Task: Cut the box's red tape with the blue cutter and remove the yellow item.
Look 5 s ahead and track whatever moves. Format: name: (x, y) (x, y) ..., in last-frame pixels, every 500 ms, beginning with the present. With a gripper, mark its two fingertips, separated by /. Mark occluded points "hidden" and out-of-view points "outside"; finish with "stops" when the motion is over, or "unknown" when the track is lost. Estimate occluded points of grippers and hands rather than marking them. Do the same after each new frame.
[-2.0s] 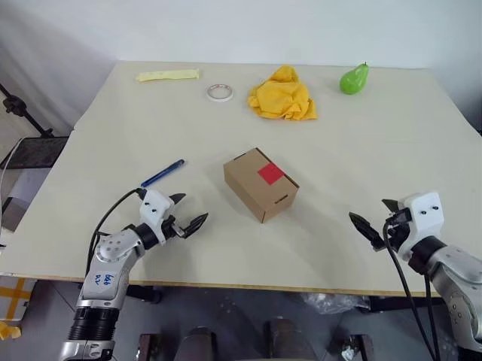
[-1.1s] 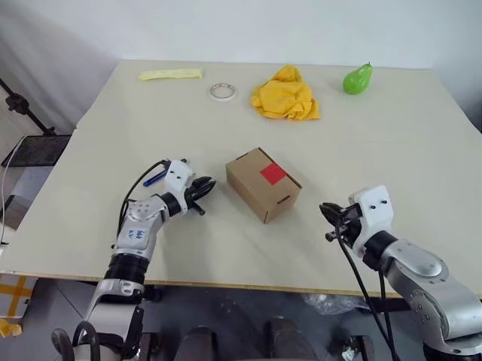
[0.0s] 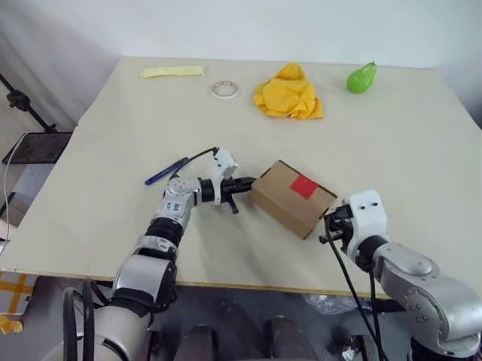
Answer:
cardboard box with red tape: (293, 199) (300, 209) (308, 217) (310, 218) (310, 218) (310, 218) (308, 218) stops
blue cutter: (166, 171) (168, 171) (169, 171) (169, 171) (169, 171) (169, 171) (167, 171) (165, 171) (162, 171) (162, 181) (163, 194)
left gripper: (256, 179)/(257, 183) (262, 187)/(262, 190) (269, 193)/(269, 197) (247, 185)/(251, 192) (209, 173)/(220, 183) (170, 160)/(189, 175) (161, 163)/(177, 175) (160, 168)/(169, 176) (159, 174)/(160, 177) (156, 183)/(162, 193) (153, 194)/(166, 211)
right gripper: (324, 218)/(327, 215) (331, 228)/(334, 224) (342, 236)/(345, 233) (348, 226)/(360, 218) (340, 209)/(361, 194) (333, 191)/(363, 169) (332, 186)/(363, 162) (331, 183)/(362, 159) (331, 180)/(361, 156) (302, 180)/(330, 154) (273, 181)/(295, 153)

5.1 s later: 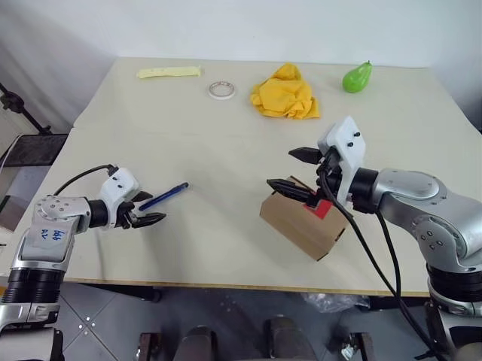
cardboard box with red tape: (306, 218) (306, 218) (306, 218) (306, 218) (307, 219) (310, 221) (316, 223) (320, 224) (324, 225) stops
blue cutter: (163, 196) (164, 196) (164, 196) (163, 196) (164, 201) (172, 216) (188, 232) (191, 235) (193, 237) (194, 238) (197, 238)
left gripper: (153, 196)/(166, 215) (148, 191)/(162, 211) (145, 189)/(156, 205) (145, 195)/(150, 204) (149, 207)/(150, 210) (157, 220)/(158, 224) (169, 232)/(171, 238) (175, 234)/(176, 241) (179, 235)/(180, 242) stops
right gripper: (267, 181)/(288, 153) (262, 188)/(281, 159) (256, 197)/(273, 166) (257, 198)/(273, 166) (254, 197)/(270, 164) (247, 204)/(260, 169) (239, 220)/(248, 182) (229, 230)/(233, 204) (220, 231)/(220, 220) (217, 233)/(216, 228) (218, 235)/(216, 230)

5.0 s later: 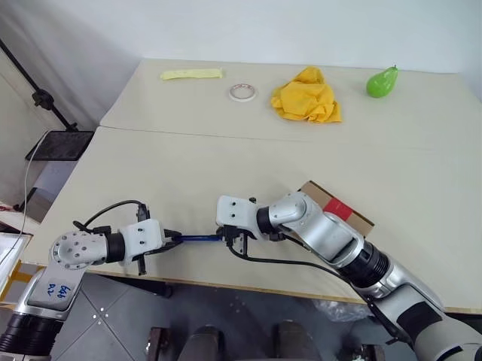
cardboard box with red tape: (325, 225) (327, 226) (330, 227) (334, 229) (334, 229) (335, 229) (334, 229) stops
blue cutter: (197, 238) (200, 238) (205, 238) (207, 238) (209, 238) (210, 243) (209, 244) (207, 245) (207, 245) (206, 245) (224, 213)
left gripper: (182, 234)/(183, 241) (184, 228)/(188, 247) (187, 222)/(192, 252) (193, 222)/(193, 244) (196, 228)/(195, 242) (199, 238)/(197, 246) (197, 239)/(196, 247) (196, 240)/(194, 247) (196, 240)/(195, 247) (196, 241)/(195, 247) (212, 210)/(213, 217)
right gripper: (218, 235)/(216, 230) (221, 222)/(221, 218) (225, 212)/(225, 209) (225, 221)/(225, 218) (228, 220)/(228, 217) (234, 224)/(234, 221) (231, 235)/(230, 232) (227, 245)/(227, 242) (219, 245)/(218, 242) (212, 244)/(212, 241) (229, 211)/(230, 208)

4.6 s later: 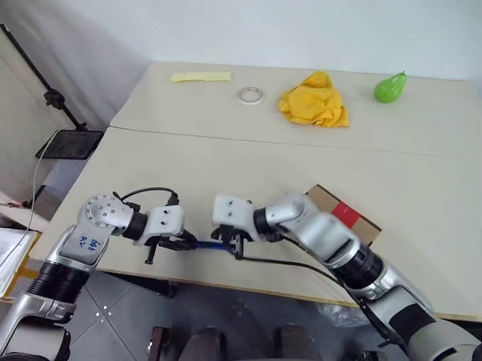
blue cutter: (208, 245) (229, 205) (249, 164) (253, 168) (251, 165) (252, 165) (258, 170) (267, 163) (276, 155) (289, 147) (345, 156)
left gripper: (197, 240)/(197, 247) (216, 202)/(217, 210) (234, 164)/(236, 172) (239, 167)/(241, 176) (237, 166)/(240, 174) (238, 166)/(241, 174) (242, 170)/(245, 178) (225, 160)/(233, 176) (208, 150)/(221, 173) (203, 143)/(218, 172) (286, 175)/(289, 209)
right gripper: (212, 237)/(211, 234) (234, 205)/(235, 201) (256, 172)/(258, 168) (256, 170)/(257, 167) (257, 172)/(258, 168) (256, 169)/(257, 165) (256, 170)/(257, 166) (266, 164)/(267, 160) (276, 158)/(276, 154) (291, 150)/(291, 146) (344, 162)/(345, 157)

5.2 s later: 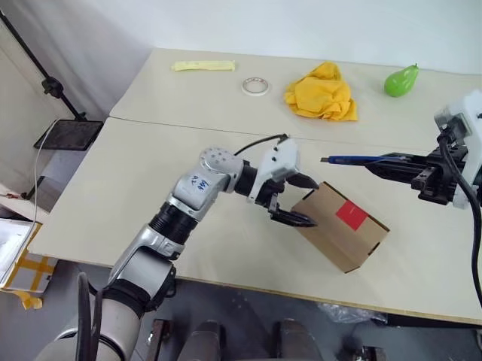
cardboard box with red tape: (340, 227) (344, 228) (345, 229) (346, 229) (345, 229) (345, 229) (346, 229) stops
blue cutter: (367, 160) (377, 168) (384, 177) (392, 180) (384, 186) (381, 184) (377, 184) (376, 189) (379, 195) (387, 200) (395, 207)
left gripper: (319, 187)/(318, 224) (331, 184)/(330, 220) (337, 187)/(337, 208) (334, 200)/(335, 207) (333, 204)/(334, 209) (335, 204)/(335, 209) (333, 213)/(333, 217) stops
right gripper: (365, 167)/(367, 162) (376, 175)/(377, 170) (382, 184)/(384, 179) (391, 187)/(392, 182) (384, 192)/(386, 187) (381, 190)/(383, 185) (378, 190)/(379, 185) (375, 194)/(377, 189) (379, 200)/(380, 195) (387, 206)/(388, 201) (395, 214)/(396, 209)

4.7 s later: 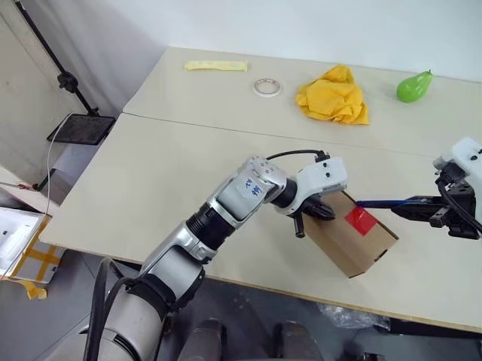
blue cutter: (392, 204) (397, 209) (402, 214) (408, 219) (412, 223) (402, 215) (411, 226) (419, 236) (429, 244) (447, 223) (457, 206)
left gripper: (335, 214)/(334, 219) (337, 215)/(336, 220) (338, 216)/(337, 221) (343, 217)/(343, 222) (346, 217)/(346, 222) (343, 215)/(342, 220) (346, 217)/(345, 222) (346, 217)/(345, 222) (346, 217)/(346, 222) (349, 215)/(347, 220) (347, 213)/(346, 217)
right gripper: (391, 210)/(392, 205) (397, 217)/(399, 211) (403, 224)/(405, 218) (411, 232)/(414, 226) (416, 239)/(419, 233) (404, 229)/(408, 223) (416, 244)/(419, 238) (424, 256)/(429, 250) (435, 265)/(439, 258) (456, 245)/(461, 239) (463, 227)/(468, 223)

